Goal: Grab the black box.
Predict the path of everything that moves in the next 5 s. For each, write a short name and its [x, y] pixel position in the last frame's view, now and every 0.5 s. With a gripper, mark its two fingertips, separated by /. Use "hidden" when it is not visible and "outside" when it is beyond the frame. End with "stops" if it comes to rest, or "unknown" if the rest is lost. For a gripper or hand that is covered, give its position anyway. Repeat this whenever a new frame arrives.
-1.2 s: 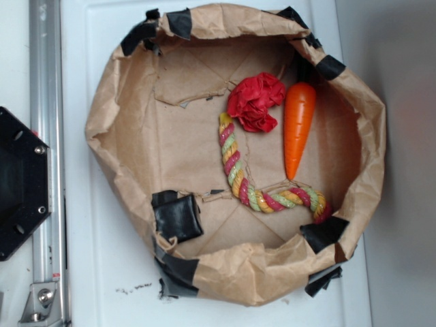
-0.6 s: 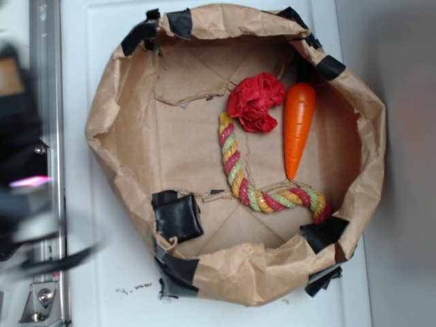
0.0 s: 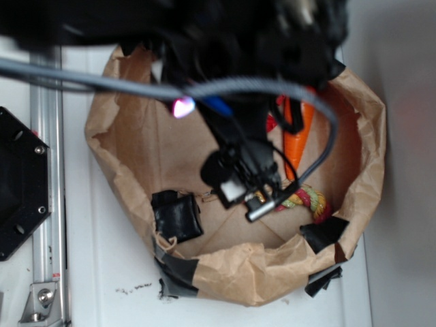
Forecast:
black robot gripper: [176, 101]/[228, 191] [156, 134]/[204, 220] [158, 123]/[204, 204] [160, 111]/[203, 188] [165, 148]/[194, 229] [170, 170]/[190, 250] [172, 181]/[190, 246] [174, 194]/[189, 241] [176, 201]/[188, 238] [173, 196]/[186, 235] [168, 187]/[183, 228]

